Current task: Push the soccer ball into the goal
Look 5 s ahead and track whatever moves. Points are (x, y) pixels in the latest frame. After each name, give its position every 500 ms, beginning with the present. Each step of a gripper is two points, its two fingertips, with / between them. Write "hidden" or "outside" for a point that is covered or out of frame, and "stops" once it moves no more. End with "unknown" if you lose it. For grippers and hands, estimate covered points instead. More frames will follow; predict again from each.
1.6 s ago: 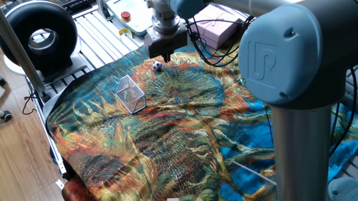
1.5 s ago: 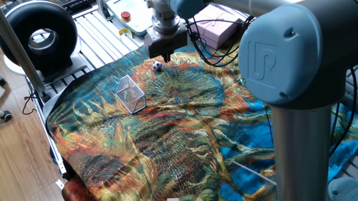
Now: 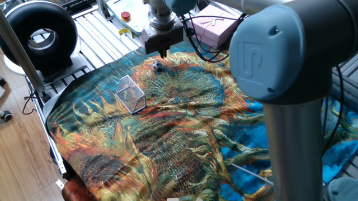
gripper: (163, 57)/(165, 57) (157, 57)/(159, 56) (153, 59)/(155, 58) (157, 58)/(158, 57) (160, 59)/(161, 58) (159, 62)/(161, 61) (158, 63)/(160, 63) (158, 64)/(160, 64) (161, 64)/(162, 63) (159, 67)/(161, 67) (159, 69)/(161, 68)

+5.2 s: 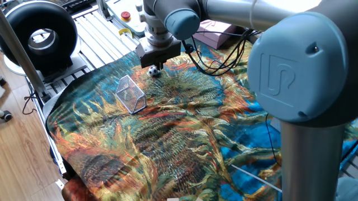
small soccer ball: (153, 71) (152, 71) (152, 71) (152, 71) (152, 72) (152, 74) (154, 77) (155, 80) stops
gripper: (159, 69)/(161, 68) (156, 66)/(157, 65) (149, 62)/(150, 62) (145, 64)/(147, 63) (148, 65)/(149, 65) (151, 68)/(153, 68) (153, 72)/(155, 72) (156, 76)/(158, 75) (158, 78)/(160, 77) (161, 75)/(163, 75) (168, 71)/(170, 70)

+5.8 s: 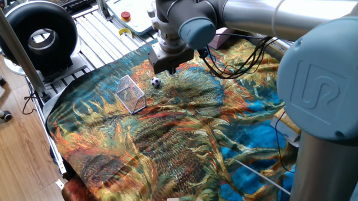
small soccer ball: (156, 82) (156, 82) (156, 82) (153, 82) (148, 84) (140, 86) (136, 85) (133, 83) (128, 76) (126, 71) (125, 69)
gripper: (171, 73)/(173, 72) (168, 75)/(170, 75) (164, 78)/(166, 77) (161, 80)/(162, 79) (156, 81)/(158, 80) (147, 82)/(149, 81) (143, 83)/(145, 82) (140, 83)/(142, 83) (139, 81)/(141, 80) (139, 72)/(141, 72) (131, 55)/(133, 55)

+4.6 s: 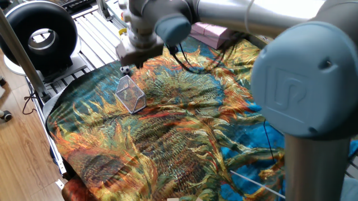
small soccer ball: (125, 70) (125, 69) (125, 69) (125, 69) (125, 69) (125, 69) (130, 74) (134, 78) (134, 78) (136, 80) (138, 82)
gripper: (139, 69)/(141, 68) (128, 53)/(130, 52) (121, 50)/(122, 49) (117, 50)/(119, 50) (116, 54)/(118, 54) (118, 63)/(120, 63) (128, 73)/(130, 72) (132, 71)/(133, 71) (132, 72)/(133, 71) (131, 74)/(133, 74) (132, 80)/(134, 80)

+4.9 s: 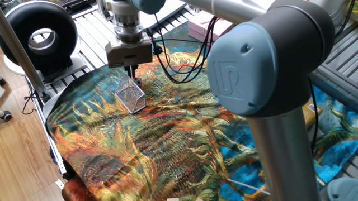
small soccer ball: (138, 82) (139, 83) (140, 84) (140, 84) (140, 84) (140, 84) (140, 84) (140, 84) (140, 84) (137, 85) (126, 89)
gripper: (131, 78)/(133, 78) (135, 79)/(137, 79) (145, 65)/(146, 64) (148, 60)/(150, 59) (154, 64)/(156, 63) (156, 72)/(158, 71) (150, 79)/(151, 78) (139, 78)/(141, 78) (143, 75)/(145, 74) (147, 79)/(149, 79) (136, 85)/(138, 85)

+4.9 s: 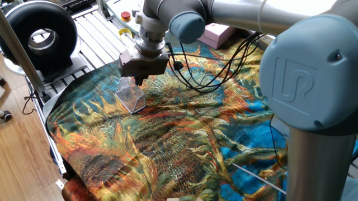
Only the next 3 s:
gripper: (136, 85)/(138, 85) (137, 84)/(139, 84) (148, 77)/(149, 76) (153, 63)/(154, 63) (155, 51)/(157, 50) (154, 46)/(156, 46) (154, 47)/(156, 46)

